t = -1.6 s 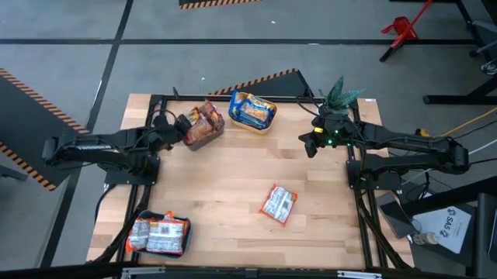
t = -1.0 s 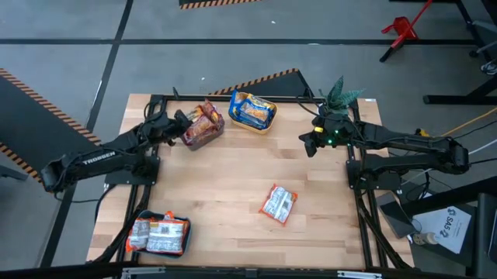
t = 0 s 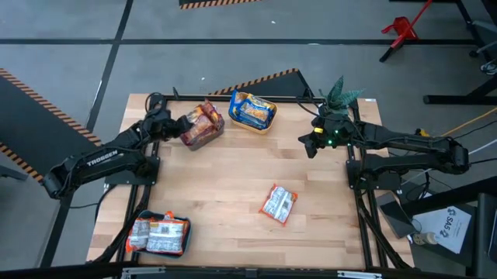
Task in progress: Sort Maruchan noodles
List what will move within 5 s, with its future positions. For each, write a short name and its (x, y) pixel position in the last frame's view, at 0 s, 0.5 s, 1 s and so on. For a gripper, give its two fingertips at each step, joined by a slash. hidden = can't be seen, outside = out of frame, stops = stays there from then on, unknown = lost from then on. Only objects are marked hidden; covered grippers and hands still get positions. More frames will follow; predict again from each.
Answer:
orange noodle packet: (278, 205) (278, 205) (278, 205) (278, 205) (278, 205) (278, 205) (278, 205) (278, 205) (277, 203) (273, 196) (271, 194)
robot's left gripper: (190, 126)/(194, 124) (191, 121)/(194, 120) (189, 120)/(193, 118) (188, 127)/(195, 125) (182, 125)/(189, 122) (172, 117)/(180, 114) (202, 129)/(205, 128) (221, 144)/(225, 146) (231, 154)/(235, 158) (231, 151)/(236, 155) (242, 164)/(244, 171)
robot's right gripper: (298, 139)/(298, 139) (298, 139)/(298, 139) (298, 139)/(298, 139) (298, 141)/(298, 141) (298, 141)/(298, 141) (296, 140)/(296, 140) (290, 173)/(290, 173) (291, 204)/(290, 199) (279, 201)/(279, 195) (264, 180)/(265, 173) (275, 179)/(277, 173)

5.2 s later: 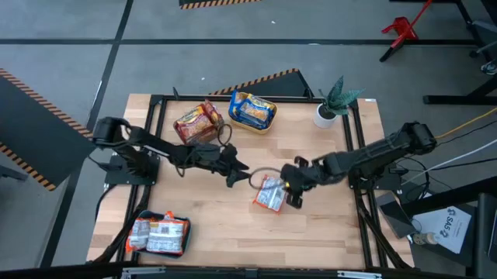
orange noodle packet: (271, 194) (270, 193) (271, 192) (269, 193) (266, 193) (265, 191) (262, 182) (258, 168) (259, 155) (263, 141) (261, 139)
robot's left gripper: (249, 169)/(251, 176) (267, 175)/(269, 184) (264, 179)/(267, 188) (260, 180)/(264, 189) (259, 183)/(262, 192) (260, 177)/(263, 184) (257, 154)/(258, 160) (251, 153)/(248, 157) (247, 142)/(247, 142) (243, 141)/(247, 134) (254, 143)/(259, 133)
robot's right gripper: (283, 189)/(284, 182) (282, 199)/(283, 193) (283, 201)/(287, 194) (276, 197)/(287, 193) (268, 199)/(277, 198) (271, 198)/(272, 198) (269, 185)/(269, 185) (270, 170)/(270, 170) (270, 155)/(270, 155) (272, 141)/(272, 141) (270, 139)/(270, 139)

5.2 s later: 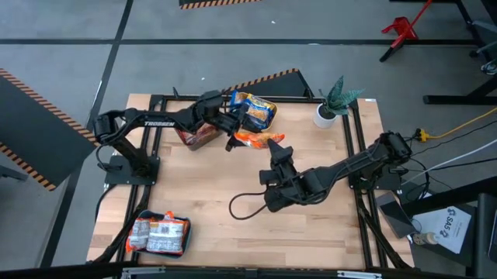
orange noodle packet: (259, 139) (257, 139) (256, 131) (236, 126) (214, 131) (183, 177) (151, 224) (157, 230) (162, 236) stops
robot's left gripper: (257, 147)/(262, 136) (260, 144)/(263, 134) (260, 133)/(262, 126) (252, 105)/(251, 100) (220, 131)/(215, 129) (184, 188)/(181, 187) (157, 225)/(156, 227) (161, 238)/(158, 241) (166, 241)/(163, 245) stops
robot's right gripper: (269, 140)/(269, 140) (266, 142)/(266, 141) (264, 146)/(266, 139) (262, 148)/(270, 139) (271, 165)/(279, 156) (272, 173)/(280, 164) stops

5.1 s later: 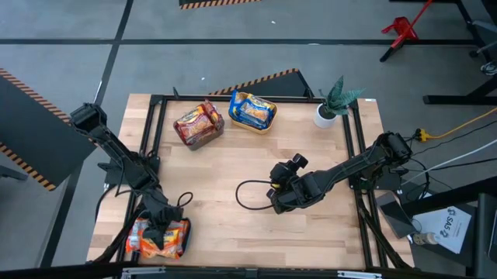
robot's left gripper: (165, 244)/(162, 249) (164, 243)/(161, 248) (170, 240)/(167, 245) (165, 241)/(162, 246) (167, 239)/(163, 245) (161, 236)/(158, 242) (175, 224)/(174, 230) (175, 223)/(173, 229) (180, 216)/(178, 220) (174, 223)/(171, 227) (156, 245)/(153, 252)

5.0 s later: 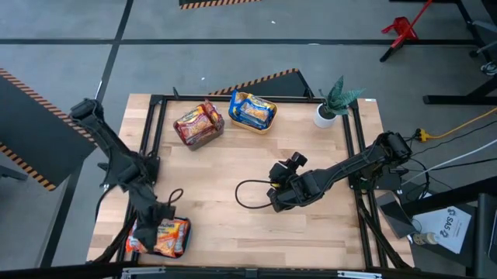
robot's left gripper: (156, 245)/(153, 252) (154, 246)/(149, 256) (156, 243)/(152, 251) (147, 249)/(142, 255) (134, 236)/(127, 236) (169, 190)/(150, 194) (195, 156)/(184, 164) (208, 135)/(205, 141) (208, 138)/(210, 149) (205, 143)/(205, 157) (197, 143)/(197, 156)
robot's right gripper: (272, 172)/(279, 162) (272, 173)/(279, 163) (272, 174)/(279, 164) (267, 166)/(273, 156) (275, 131)/(283, 120) (314, 100)/(324, 92) (318, 110)/(326, 105) (313, 117)/(319, 113) (307, 126)/(313, 123) (310, 122)/(314, 117) (333, 118)/(338, 114)

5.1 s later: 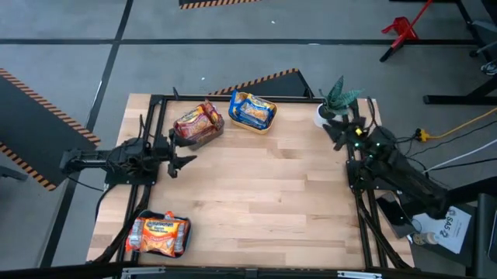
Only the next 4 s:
robot's left gripper: (197, 143)/(197, 156) (199, 153)/(197, 166) stops
robot's right gripper: (324, 124)/(328, 120) (310, 139)/(313, 134) stops

